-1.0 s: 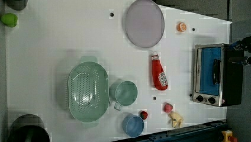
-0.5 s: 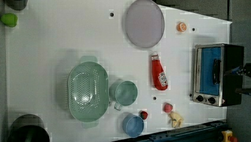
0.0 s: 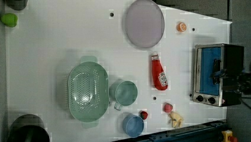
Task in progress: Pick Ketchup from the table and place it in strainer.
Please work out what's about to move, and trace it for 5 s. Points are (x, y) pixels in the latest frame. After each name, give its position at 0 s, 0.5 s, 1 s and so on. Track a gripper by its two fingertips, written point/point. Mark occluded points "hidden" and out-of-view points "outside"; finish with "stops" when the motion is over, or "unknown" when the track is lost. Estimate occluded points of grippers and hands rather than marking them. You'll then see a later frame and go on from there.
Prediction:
red ketchup bottle: (159, 73) (159, 73) (159, 73) (159, 73) (158, 72) (160, 70) (169, 69) (179, 65) (170, 69) (121, 89) (96, 98)
black two-finger gripper: (211, 76)/(224, 90) (186, 83)/(203, 83) (173, 79)/(188, 80) (158, 79)/(172, 79) (152, 78)/(165, 78) (155, 76)/(166, 76) (163, 76)/(174, 76) (171, 75)/(185, 75) (162, 80)/(176, 80) (112, 101)/(126, 100) (87, 108)/(100, 107)

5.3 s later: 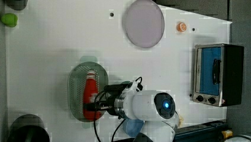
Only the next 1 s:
red ketchup bottle: (91, 97) (86, 95) (86, 95)
black two-finger gripper: (84, 107)/(96, 106) (114, 81)/(128, 85) (160, 47)/(177, 58)

